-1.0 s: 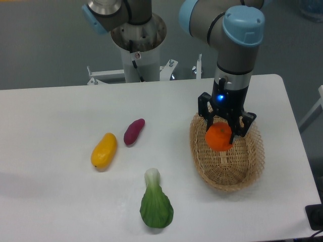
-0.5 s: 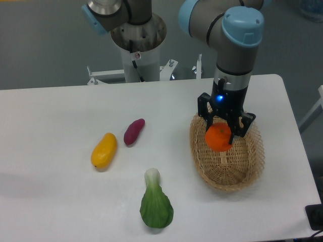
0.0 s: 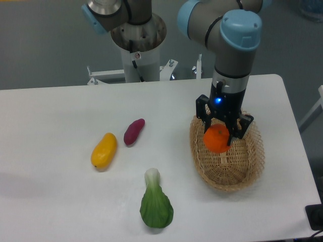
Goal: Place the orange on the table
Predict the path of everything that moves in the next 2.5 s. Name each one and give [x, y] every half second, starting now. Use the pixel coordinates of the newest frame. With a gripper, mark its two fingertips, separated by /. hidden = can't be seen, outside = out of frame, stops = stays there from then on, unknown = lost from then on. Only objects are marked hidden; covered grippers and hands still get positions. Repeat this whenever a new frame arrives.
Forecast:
orange: [217, 139] [195, 158] [157, 173] [118, 188] [103, 194] [103, 195]
gripper: [229, 142]/[209, 132] [207, 162]/[187, 154] [163, 185]/[144, 178] [124, 194]/[108, 184] [111, 198]/[94, 190] [112, 197]/[95, 189]

